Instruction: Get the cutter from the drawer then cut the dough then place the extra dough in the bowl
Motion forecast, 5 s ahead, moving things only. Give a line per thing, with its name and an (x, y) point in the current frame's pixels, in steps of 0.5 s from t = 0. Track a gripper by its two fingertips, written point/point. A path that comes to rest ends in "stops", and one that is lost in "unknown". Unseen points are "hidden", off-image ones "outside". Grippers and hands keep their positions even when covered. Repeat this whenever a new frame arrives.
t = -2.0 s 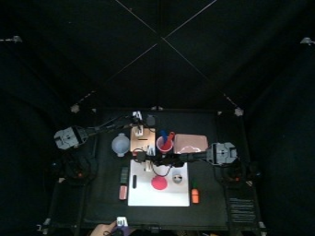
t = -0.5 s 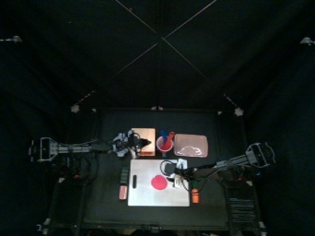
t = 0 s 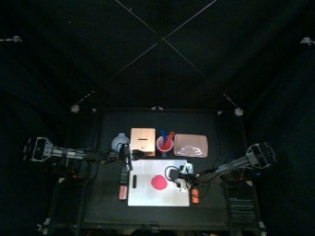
left gripper: (147, 155)/(147, 154) (148, 156)/(148, 155) (149, 157)/(149, 156) (147, 159)/(147, 158) (145, 160)/(145, 159) (146, 160)/(146, 159) (148, 160)/(148, 159) (149, 160)/(149, 159) (152, 169)/(152, 168) (154, 177)/(154, 176) (155, 181)/(155, 178)
right gripper: (174, 170)/(171, 181) (173, 174)/(173, 185) (173, 175)/(173, 182) (163, 177)/(163, 184) (157, 177)/(157, 184) (157, 176)/(157, 185) (158, 175)/(158, 185) (159, 174)/(159, 185) (163, 176)/(164, 187) (166, 173)/(167, 184) (167, 173)/(167, 184)

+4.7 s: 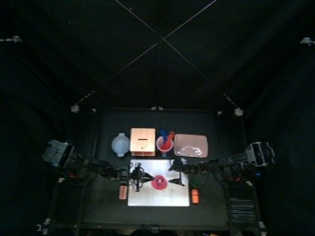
left gripper: (155, 179)/(155, 178) (156, 183)/(156, 178) (157, 184)/(157, 177) (157, 184)/(157, 177) (157, 184)/(157, 177) (157, 184)/(157, 177) (156, 186)/(157, 179) (157, 186)/(157, 180) stops
right gripper: (168, 170)/(168, 181) (166, 175)/(167, 186) (164, 176)/(165, 187) (164, 175)/(165, 186) (164, 172)/(163, 183) (164, 175)/(163, 186) (164, 179)/(163, 190) (164, 180)/(163, 191) (164, 181)/(162, 191) (163, 182)/(162, 190) (163, 183)/(162, 187)

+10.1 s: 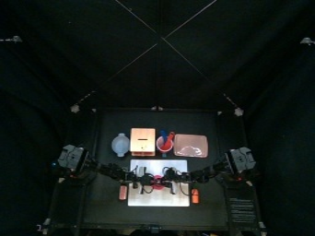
left gripper: (156, 183)/(156, 180) (156, 183)/(156, 180) (156, 183)/(156, 180) (156, 183)/(156, 180) (155, 183)/(155, 180) (153, 184)/(153, 180) (153, 185)/(153, 181) (150, 185)/(151, 181) (148, 184)/(149, 179) (149, 183)/(150, 181) (149, 184)/(149, 182)
right gripper: (159, 181)/(159, 184) (159, 181)/(159, 184) (159, 180)/(158, 184) (158, 179)/(157, 187) (157, 178)/(156, 190) stops

